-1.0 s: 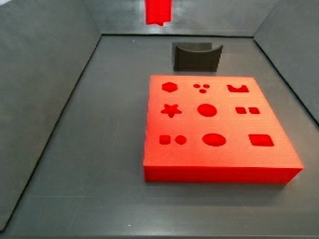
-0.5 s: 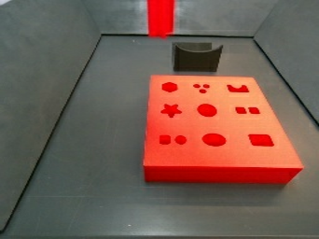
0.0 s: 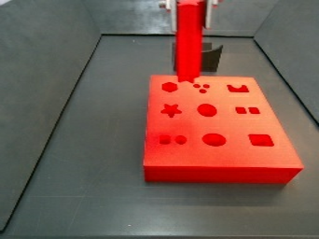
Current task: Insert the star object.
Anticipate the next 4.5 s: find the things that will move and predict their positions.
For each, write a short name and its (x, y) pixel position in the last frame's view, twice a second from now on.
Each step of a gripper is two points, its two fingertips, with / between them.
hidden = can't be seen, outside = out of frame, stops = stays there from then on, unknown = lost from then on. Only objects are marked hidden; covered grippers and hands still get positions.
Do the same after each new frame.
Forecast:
red star-shaped peg: (189, 41) (192, 55) (181, 77) (176, 84) (174, 86) (175, 86) (175, 87) (174, 90) (171, 95) (168, 106)
gripper: (204, 26)/(175, 29) (206, 43)/(178, 44) (192, 70)/(169, 65) (190, 78)/(167, 74) (187, 79)/(165, 74) (182, 81)/(161, 74) (188, 81)/(167, 75) (186, 85)/(164, 79) (183, 91)/(162, 86) (179, 106)/(159, 101)

